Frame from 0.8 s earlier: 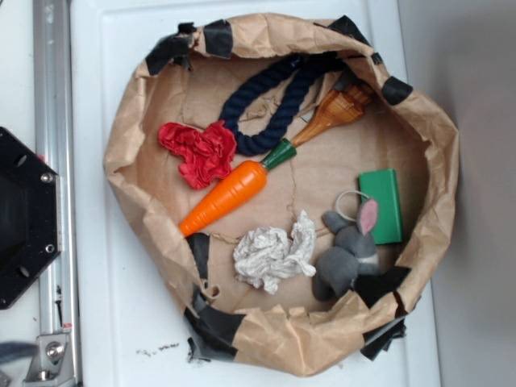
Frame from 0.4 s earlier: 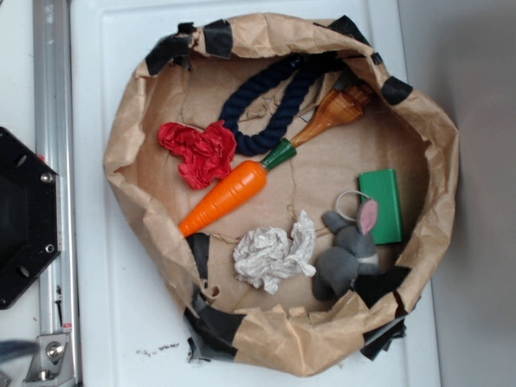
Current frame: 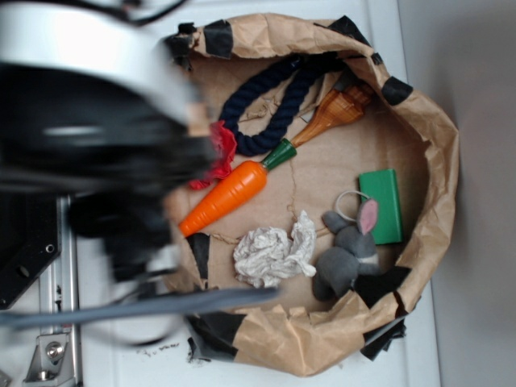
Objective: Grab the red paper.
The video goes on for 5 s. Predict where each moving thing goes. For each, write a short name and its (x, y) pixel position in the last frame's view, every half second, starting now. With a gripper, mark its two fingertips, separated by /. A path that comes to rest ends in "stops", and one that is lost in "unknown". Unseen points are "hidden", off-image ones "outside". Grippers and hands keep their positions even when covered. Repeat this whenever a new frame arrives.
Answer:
crumpled red paper: (200, 152) (200, 152) (197, 149) hidden hidden (199, 169) (201, 170) (210, 168) (219, 160) (213, 156) (209, 158)
orange toy carrot: (235, 188) (235, 188) (268, 201) (275, 185) (268, 164) (272, 171) (272, 171) (272, 171) (277, 172) (281, 173) (281, 173)
dark blue rope: (274, 102) (274, 102) (273, 102) (271, 103) (270, 103) (268, 104) (268, 104) (275, 101) (285, 96) stops
thin metal ring: (353, 206) (353, 206) (368, 205) stops
black robot gripper: (198, 115)/(177, 197) (292, 96)/(270, 160) (279, 101)/(260, 153) (219, 114)/(205, 162) (205, 117)/(192, 165) (190, 109)/(182, 159) (195, 115)/(186, 161) (212, 115)/(202, 160) (237, 108)/(227, 154) (241, 101)/(231, 148) (236, 99)/(226, 148)

